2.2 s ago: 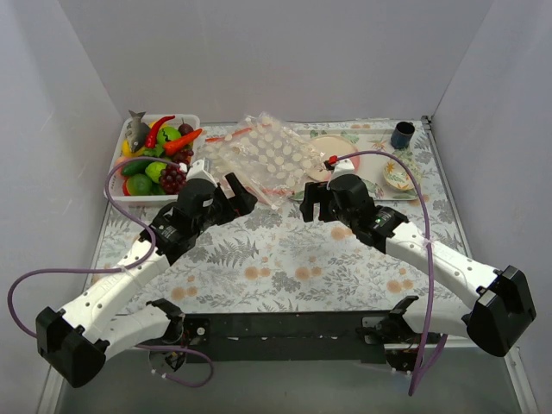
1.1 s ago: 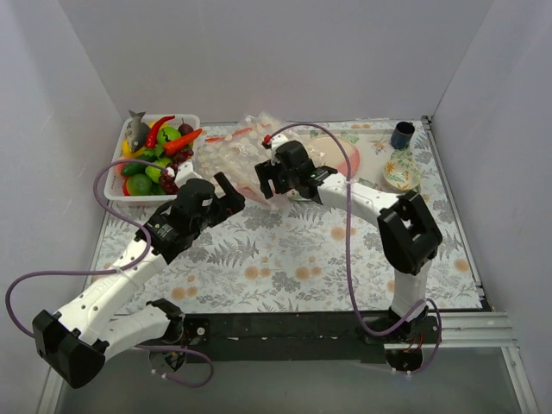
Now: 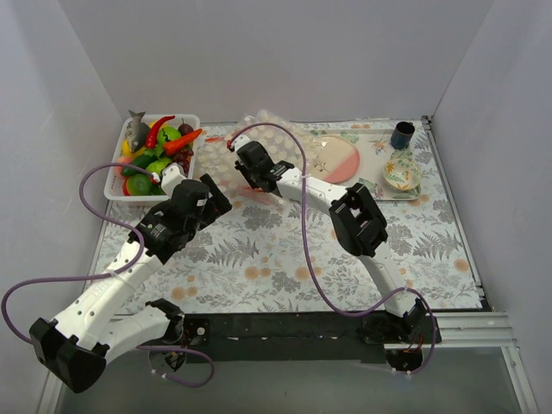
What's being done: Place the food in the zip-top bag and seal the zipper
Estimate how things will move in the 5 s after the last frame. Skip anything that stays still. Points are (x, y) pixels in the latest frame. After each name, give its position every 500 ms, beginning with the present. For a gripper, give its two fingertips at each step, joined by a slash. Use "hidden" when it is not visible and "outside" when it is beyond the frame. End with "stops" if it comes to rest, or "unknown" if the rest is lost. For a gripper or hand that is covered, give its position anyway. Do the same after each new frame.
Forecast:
clear polka-dot zip-top bag: (273, 156) (273, 160) (275, 179) (281, 195) (280, 202) (279, 210) (281, 216) (282, 215) stops
robot's left gripper: (203, 216)/(228, 199) (209, 213)/(233, 197) (225, 203)/(246, 190) (237, 200)/(251, 191) (248, 199)/(254, 194) (240, 209)/(240, 209) (239, 213)/(243, 211) (229, 207)/(245, 198) (208, 167)/(227, 152) (175, 137)/(196, 120) (168, 137)/(191, 125)
robot's right gripper: (252, 177)/(257, 173) (254, 167)/(254, 167) (263, 185)/(263, 185) (264, 186)/(264, 186) (265, 188)/(265, 188) (292, 185)/(292, 185) (284, 196)/(284, 196) (270, 199)/(270, 199) stops

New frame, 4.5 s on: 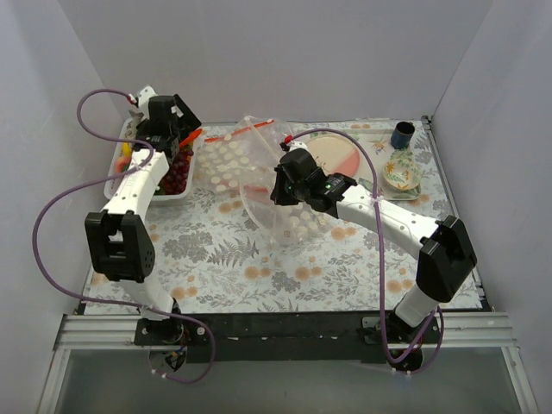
robot's left gripper: (173, 136)/(194, 119) (168, 135)/(191, 124) (171, 135)/(195, 127) (169, 138)/(196, 134) (171, 141)/(193, 137) (176, 136)/(185, 135) (173, 134)/(186, 132) (174, 136)/(185, 133) (171, 138)/(187, 134) (170, 142)/(187, 138) (172, 142)/(179, 140)

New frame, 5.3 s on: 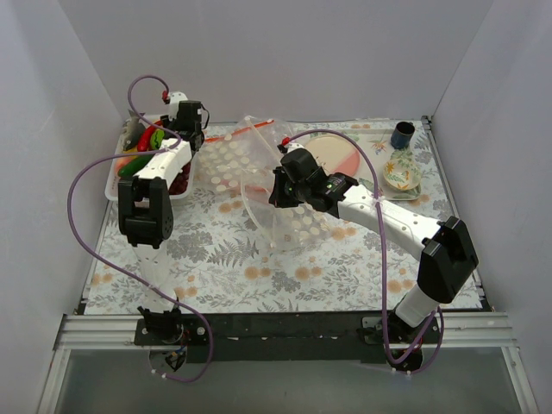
clear polka-dot zip-top bag: (285, 214) (285, 214) (283, 212) (273, 205) (256, 203) (250, 202) (249, 194) (244, 186) (253, 191) (249, 197) (249, 200)
orange toy carrot: hidden hidden hidden (193, 132) (227, 164) (225, 169) (229, 178) (240, 195) (258, 199) (250, 211) (251, 215)
robot's left gripper: (172, 139)/(179, 137) (171, 133)/(178, 132) (166, 115)/(173, 113) (188, 117)/(193, 112) (222, 149)/(226, 147) (222, 157)/(225, 155) (217, 161)/(231, 155) (191, 127)/(212, 114) (144, 135)/(166, 117) (112, 136)/(131, 116) (125, 147)/(141, 129)
robot's right gripper: (271, 199)/(271, 199) (271, 199)/(271, 199) (270, 198)/(270, 198) (258, 185)/(258, 185) (237, 179)/(237, 179) (237, 175)/(237, 175) (236, 168)/(236, 168) (250, 169)/(250, 169) (252, 172)/(252, 172) (251, 183)/(251, 183) (248, 189)/(248, 189)

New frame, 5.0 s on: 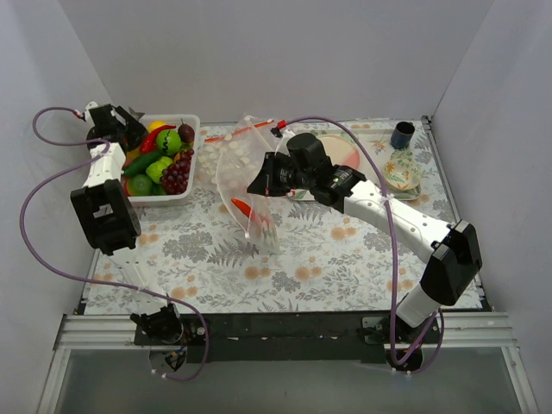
clear polka-dot zip-top bag: (249, 200) (249, 201) (250, 201) (251, 200) (249, 195) (256, 193) (284, 191) (286, 212) (294, 221) (284, 230) (261, 236)
orange toy carrot: (251, 215) (252, 215) (254, 216) (255, 214) (250, 208) (258, 206) (293, 199) (293, 219) (302, 222) (289, 231) (268, 250)
gray toy fish: (134, 130) (134, 129) (132, 123) (134, 110) (154, 111) (213, 167) (261, 184) (257, 203) (258, 210) (263, 215) (258, 228)
robot's left gripper: (125, 147)/(141, 129) (128, 142)/(140, 129) (131, 132)/(136, 126) (124, 114)/(130, 108) (148, 140)/(153, 134) (202, 199)/(207, 196) (240, 203)/(247, 203) (236, 216)/(244, 216) (239, 221)/(246, 219) (249, 217)/(256, 214) (240, 204)/(261, 194)
robot's right gripper: (248, 189)/(248, 189) (248, 190)/(248, 190) (249, 190)/(249, 190) (250, 189)/(250, 189) (250, 178)/(250, 178) (267, 176)/(267, 176) (287, 174)/(287, 174) (292, 192)/(292, 192) (291, 196)/(291, 196) (267, 207)/(267, 207) (253, 206)/(253, 206)

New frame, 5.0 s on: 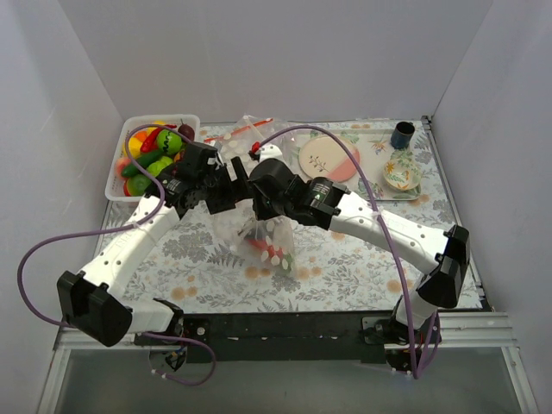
clear polka-dot zip-top bag: (260, 236) (273, 225) (276, 221) (262, 227) (262, 231) (266, 233) stops
orange toy carrot: (267, 251) (281, 240) (290, 230) (276, 240) (277, 243) stops
gray toy fish: (257, 229) (269, 221) (270, 219) (256, 225) (256, 228) (260, 229) stops
robot's left gripper: (240, 205)/(261, 196) (238, 168)/(260, 158) (145, 151)/(166, 132) (132, 139)/(150, 125) (135, 149)/(152, 137) (137, 153)/(156, 141) (141, 133)/(163, 120) (165, 138)/(187, 126) (160, 140)/(184, 128) (163, 150)/(185, 138) (166, 147)/(184, 137)
robot's right gripper: (254, 207)/(254, 207) (277, 193)/(277, 193) (275, 188)/(275, 188) (270, 200)/(270, 200) (267, 201)/(267, 201) stops

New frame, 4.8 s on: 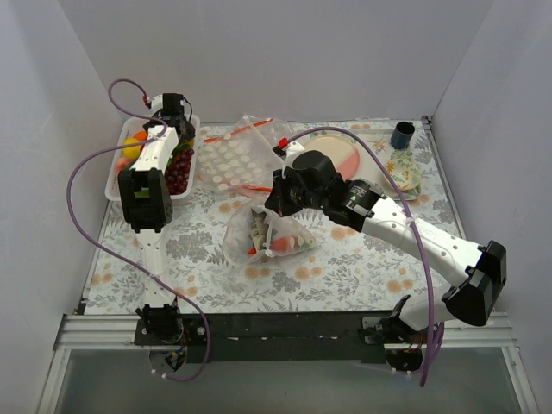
clear polka-dot zip-top bag: (267, 233) (268, 231) (268, 223) (268, 202) (268, 180) (268, 182) (269, 184) (284, 197) (269, 210) (264, 214) (265, 217)
orange toy carrot: (280, 245) (281, 243) (281, 236) (279, 216) (277, 197) (270, 200) (275, 203) (294, 215) (278, 227) stops
gray toy fish: (260, 231) (261, 230) (261, 223) (261, 201) (261, 180) (255, 180) (258, 184) (277, 199) (260, 211) (256, 214) (257, 218)
small green toy watermelon: hidden hidden (177, 132) (200, 144) (223, 156) (239, 165) (269, 182) (295, 197) (280, 208) (275, 212) (276, 213)
robot's left gripper: (165, 148)/(183, 138) (164, 135)/(183, 124) (172, 137)/(191, 124) (197, 143)/(214, 132) (219, 164)/(234, 155) (242, 174)/(257, 165) (243, 168)/(262, 158) (193, 124)/(215, 110) (159, 132)/(182, 124) (135, 140)/(158, 132) (138, 147)/(161, 136)
robot's right gripper: (266, 204)/(266, 204) (266, 203)/(266, 203) (266, 192)/(266, 192) (268, 152)/(268, 152) (260, 146)/(260, 146) (254, 150)/(254, 150) (259, 149)/(259, 149) (278, 164)/(278, 164) (275, 177)/(275, 177) (266, 185)/(266, 185) (264, 185)/(264, 185)

